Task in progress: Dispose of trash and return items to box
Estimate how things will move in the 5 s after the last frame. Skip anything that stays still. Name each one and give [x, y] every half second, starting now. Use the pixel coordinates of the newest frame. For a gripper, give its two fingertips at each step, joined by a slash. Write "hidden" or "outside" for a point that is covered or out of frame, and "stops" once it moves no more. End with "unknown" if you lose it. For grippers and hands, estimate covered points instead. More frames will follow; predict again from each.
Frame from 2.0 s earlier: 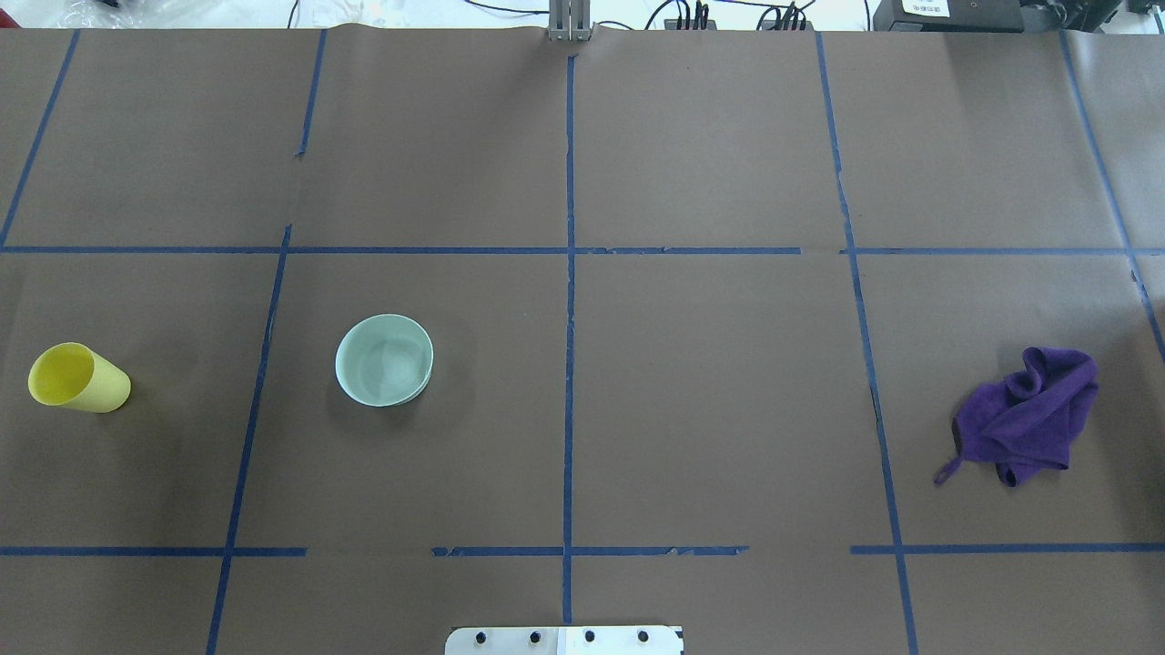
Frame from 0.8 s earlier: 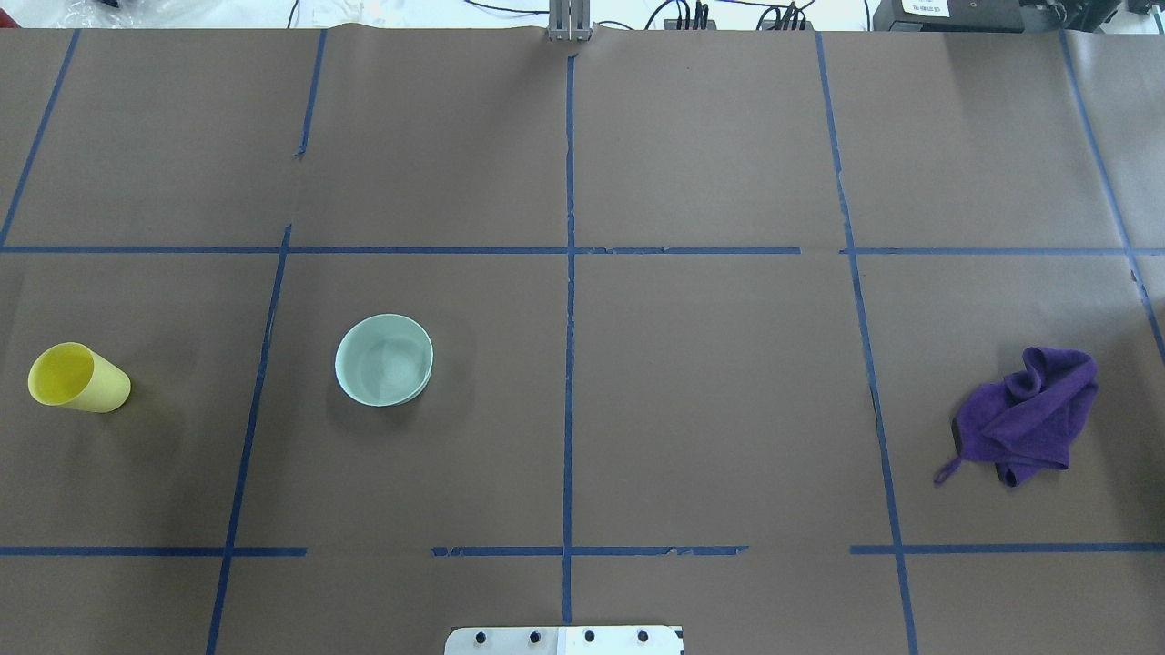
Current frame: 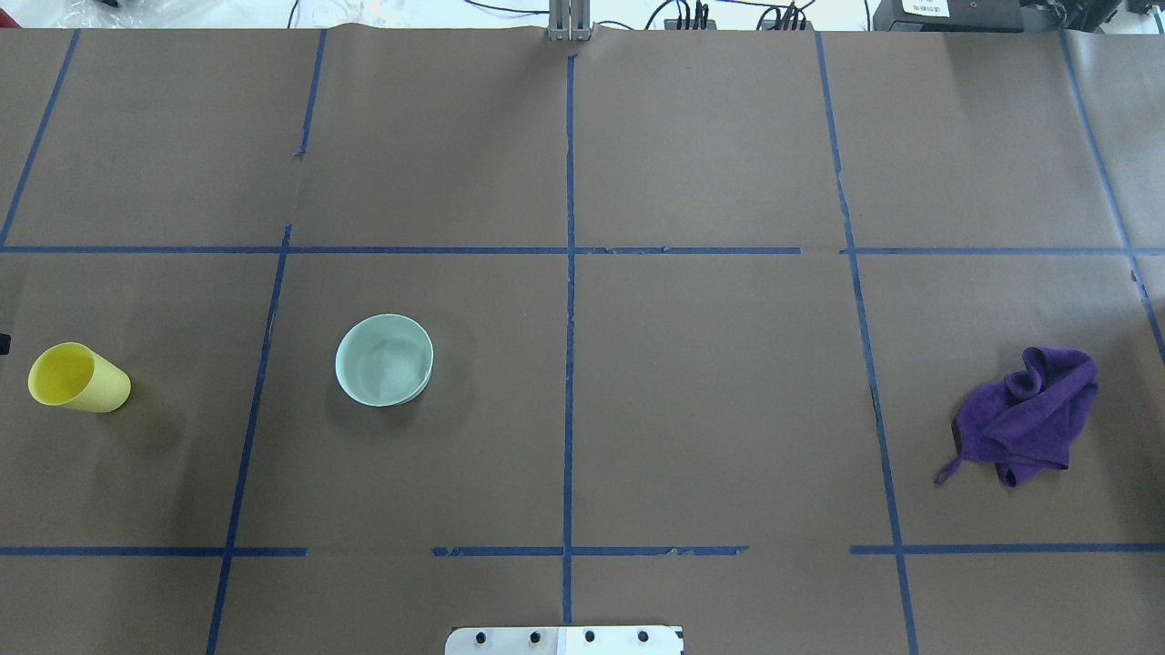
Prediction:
yellow cup: [78, 378] [78, 378] [78, 378] [79, 377] [80, 376] [81, 373] [84, 361] [75, 343] [49, 315] hidden hidden
left gripper: [9, 344]/[0, 355] [38, 359]/[0, 368] [55, 369]/[8, 379] [59, 372]/[20, 380] [61, 374]/[32, 380] [62, 374]/[44, 379] [63, 363]/[45, 367] [53, 345]/[35, 348] [38, 333]/[20, 337] outside outside
right gripper: outside outside outside outside outside outside outside outside outside [1086, 327]/[1126, 338] [1023, 366]/[1062, 377]

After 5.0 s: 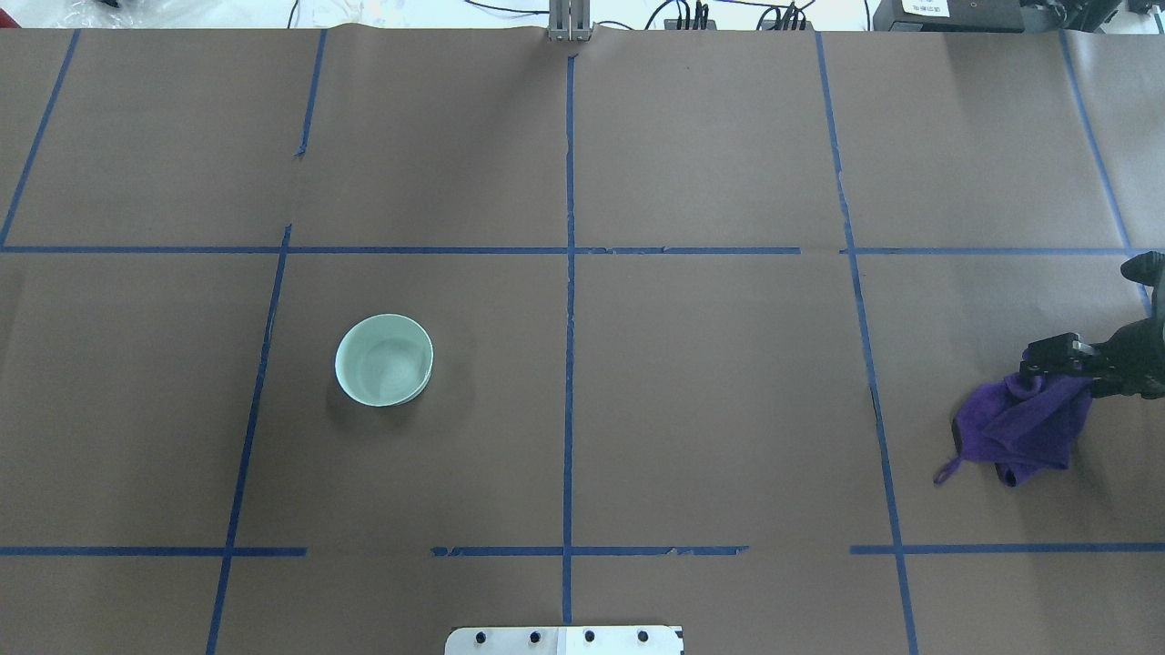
purple cloth: [1027, 415] [1026, 416] [1025, 420] [1028, 420] [1051, 409] [1110, 370] [1154, 322] hidden hidden hidden hidden
right gripper: [1021, 368]/[1059, 378] [1023, 385]/[1059, 394] [1034, 392]/[1058, 398] [1047, 394]/[1060, 398] [1084, 379]/[1095, 383] outside outside outside outside outside outside

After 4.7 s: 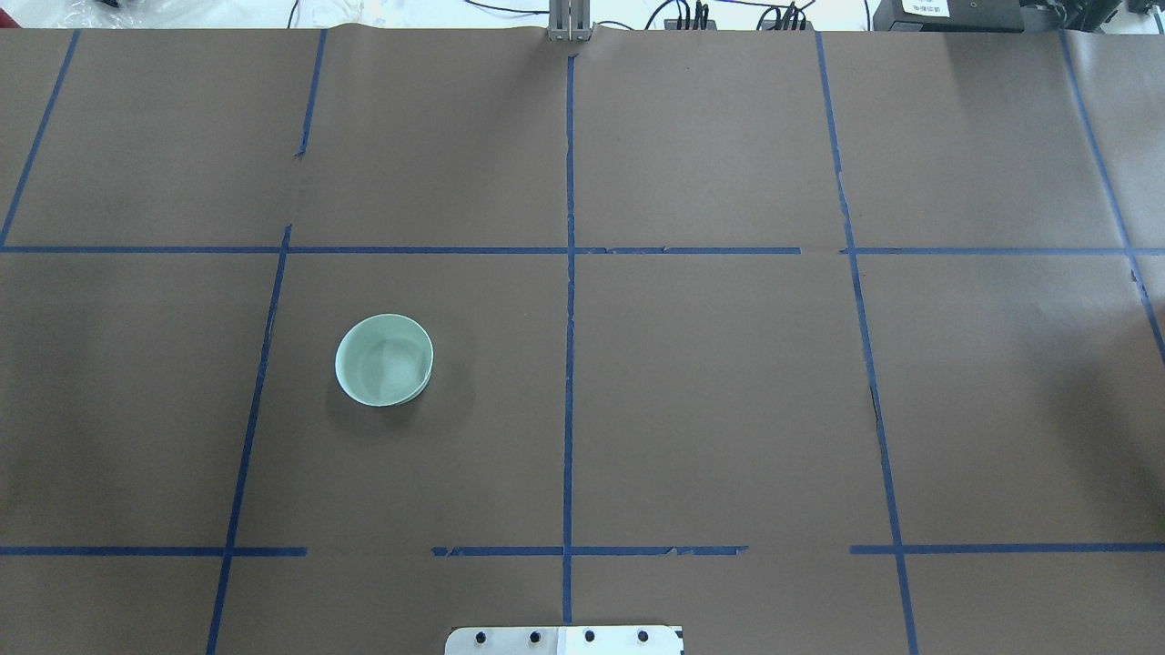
pale green bowl: [384, 360] [384, 360] [384, 360] [384, 360] [384, 360] [384, 360] [384, 360] [386, 362] [392, 371] [376, 343] [343, 291]
left gripper: outside outside [5, 244]/[0, 253] [155, 277]/[87, 284] [250, 299]/[186, 311] [298, 318]/[242, 329] [342, 338]/[296, 347] [377, 355]/[341, 363] [378, 367]/[357, 374] [355, 343]/[342, 350] [316, 296]/[304, 302]

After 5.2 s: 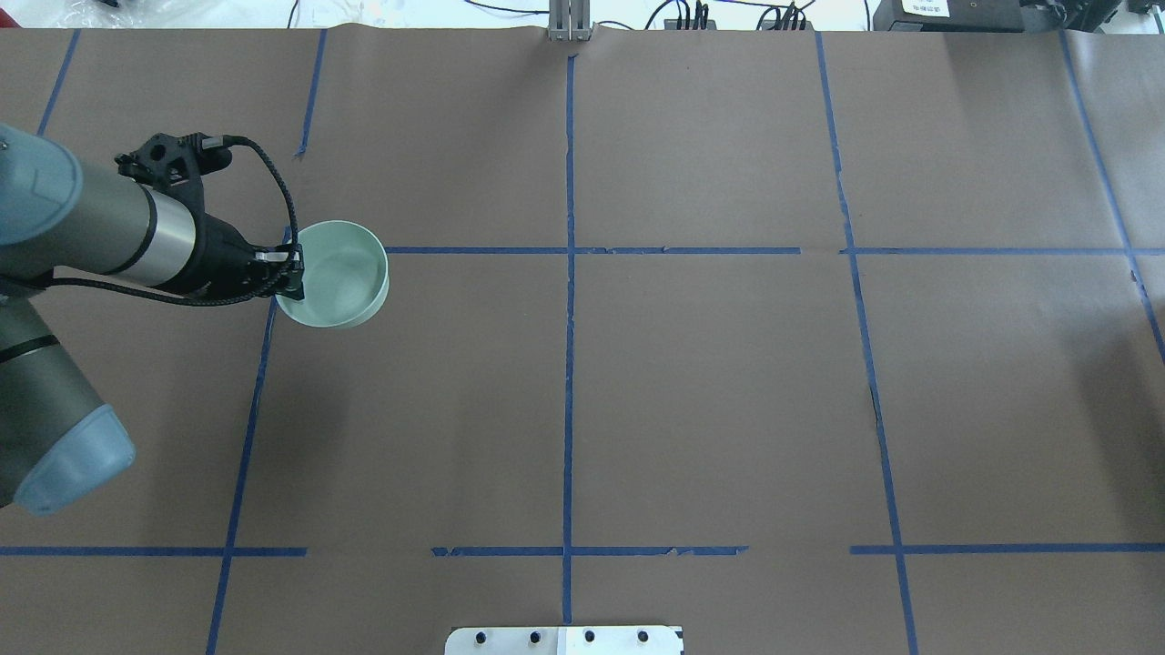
pale green bowl: [333, 275] [221, 231] [51, 198] hidden hidden hidden hidden hidden hidden hidden hidden
left gripper: [304, 282]/[293, 287] [192, 238]/[179, 242] [18, 204]/[4, 207] outside outside outside outside outside outside outside outside

